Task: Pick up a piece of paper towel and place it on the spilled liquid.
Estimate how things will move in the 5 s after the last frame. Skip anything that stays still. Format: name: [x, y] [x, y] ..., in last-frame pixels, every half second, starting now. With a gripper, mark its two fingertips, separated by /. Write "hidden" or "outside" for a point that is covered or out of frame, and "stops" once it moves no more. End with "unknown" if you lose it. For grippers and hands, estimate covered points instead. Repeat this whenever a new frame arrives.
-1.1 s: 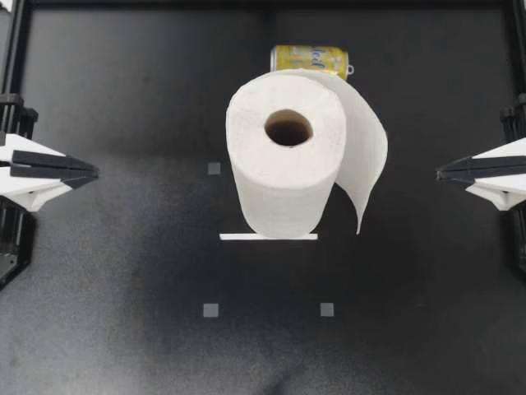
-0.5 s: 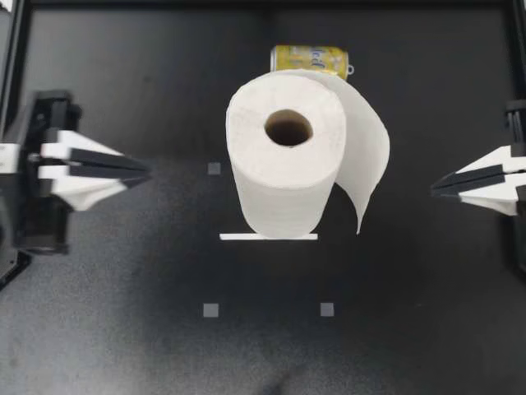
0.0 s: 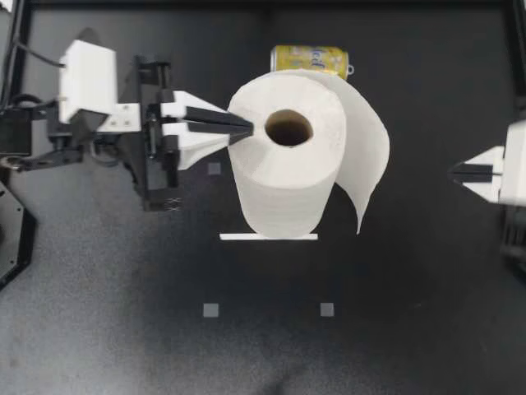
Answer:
white paper towel sheet: [355, 148] [355, 148] [355, 148] [355, 148] [356, 148] [360, 151] [368, 160] [385, 174] [429, 142] [437, 122] [420, 109]
left gripper: [253, 125]/[252, 131] [255, 125]/[254, 131] [257, 125]/[256, 130] [259, 124]/[258, 130] [258, 124]/[257, 131] [258, 123]/[257, 129] [259, 119]/[258, 126] [261, 116]/[259, 123] [262, 116]/[259, 123] [263, 114]/[261, 122] [265, 113]/[263, 120]
right gripper: [450, 176]/[450, 170] [419, 182]/[438, 173] [388, 189]/[425, 175] [358, 195]/[413, 177] [361, 163]/[389, 155] [370, 146]/[381, 145] [390, 152]/[397, 150] [432, 149]/[437, 147] [465, 112]/[470, 111] [459, 88]/[464, 86] [440, 68]/[443, 65]

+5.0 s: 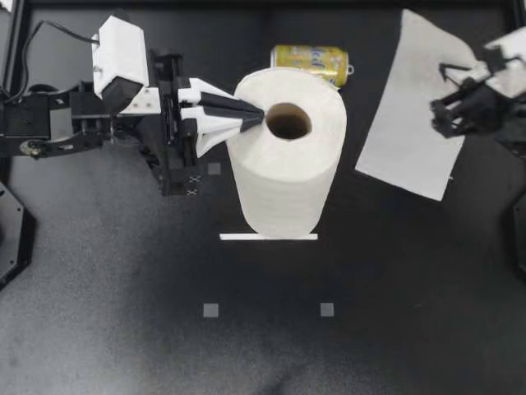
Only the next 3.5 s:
white paper towel sheet: [420, 109] [393, 99] [382, 82] [383, 91] stops
left gripper: [265, 113]/[263, 120] [265, 112]/[263, 119] [265, 111]/[264, 119] [265, 110]/[264, 118] [266, 109]/[265, 118] [248, 132]/[247, 140] [230, 154]/[229, 162] [219, 168]/[219, 175]
right gripper: [440, 68]/[443, 65] [404, 57]/[407, 53] [387, 40]/[391, 37] [376, 53]/[398, 32] [408, 39]/[429, 20] [393, 95]/[405, 80] [377, 150]/[382, 139] [367, 183]/[367, 175]

